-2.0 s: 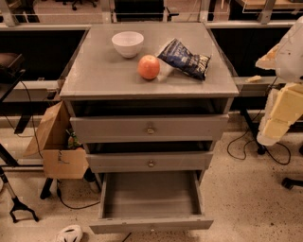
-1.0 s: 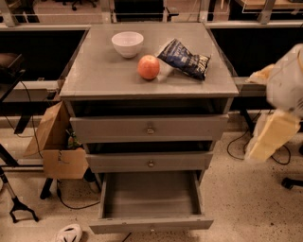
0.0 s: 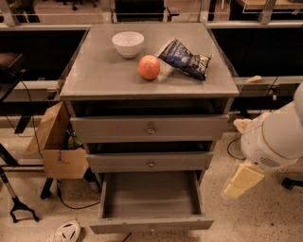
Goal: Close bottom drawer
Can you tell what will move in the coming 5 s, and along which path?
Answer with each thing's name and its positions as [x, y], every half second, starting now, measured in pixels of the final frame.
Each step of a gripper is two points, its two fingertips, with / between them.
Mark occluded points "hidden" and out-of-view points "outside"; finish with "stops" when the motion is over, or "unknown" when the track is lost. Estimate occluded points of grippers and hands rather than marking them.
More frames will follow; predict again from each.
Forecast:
white robot gripper with yellow fingers: [234, 122]/[227, 196] [223, 147]/[212, 213] [211, 172]/[197, 231] [202, 188]/[186, 240] [199, 186]/[182, 240] [198, 194]/[181, 240] [191, 208]/[178, 235] [187, 219]/[181, 229] [182, 222]/[182, 224] [179, 224]/[179, 227] [176, 225]/[176, 228]

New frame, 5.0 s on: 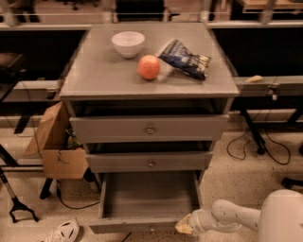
grey drawer with small round knob: [151, 202] [151, 202] [151, 199] [151, 195] [151, 191] [151, 190] [151, 190] [151, 187] [151, 182] [151, 179] [151, 179]
white robot gripper with yellow fingers: [176, 225]/[176, 228] [176, 225]/[176, 228] [177, 222]/[176, 230] [178, 217]/[174, 233] [179, 212]/[172, 236] [171, 210]/[165, 225] [168, 210]/[167, 215] [161, 204]/[160, 209] [164, 200]/[159, 215] [166, 197]/[157, 220] [166, 197]/[157, 218]

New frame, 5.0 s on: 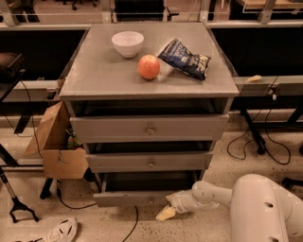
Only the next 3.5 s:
grey drawer with small round knob: [151, 179] [151, 178] [151, 175] [151, 172] [150, 170] [150, 169] [150, 169] [150, 167]
white robot gripper with yellow fingers: [166, 197]/[157, 218] [163, 199]/[160, 207] [162, 199]/[163, 201] [166, 193]/[158, 205] [169, 190]/[155, 209] [168, 189]/[156, 206] [168, 189]/[160, 198] [167, 184]/[155, 198]

